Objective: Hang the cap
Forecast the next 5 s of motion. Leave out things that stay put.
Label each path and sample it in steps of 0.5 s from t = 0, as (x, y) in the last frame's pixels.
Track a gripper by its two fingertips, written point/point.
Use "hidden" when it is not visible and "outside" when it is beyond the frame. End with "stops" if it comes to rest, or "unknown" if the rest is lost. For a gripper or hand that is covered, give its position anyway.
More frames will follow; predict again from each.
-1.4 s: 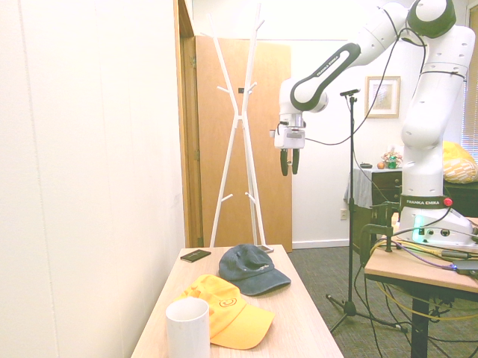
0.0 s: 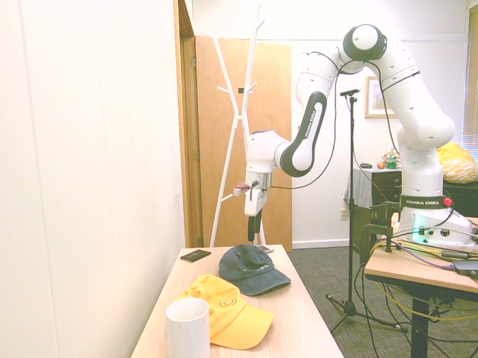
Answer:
dark blue baseball cap: (252, 270) (252, 270) (252, 270) (251, 269) (249, 266) (232, 216) (238, 133) (247, 93) (252, 93) (257, 98) (248, 116)
white gripper with black fingers: (252, 241)/(257, 233) (249, 255)/(254, 246) (247, 259)/(252, 252) (246, 254)/(248, 252) (241, 244)/(244, 242) (229, 184)/(231, 183) (238, 104)/(240, 103) (247, 66)/(249, 65) (253, 66)/(254, 65) (258, 72)/(259, 71) (258, 75)/(261, 72)

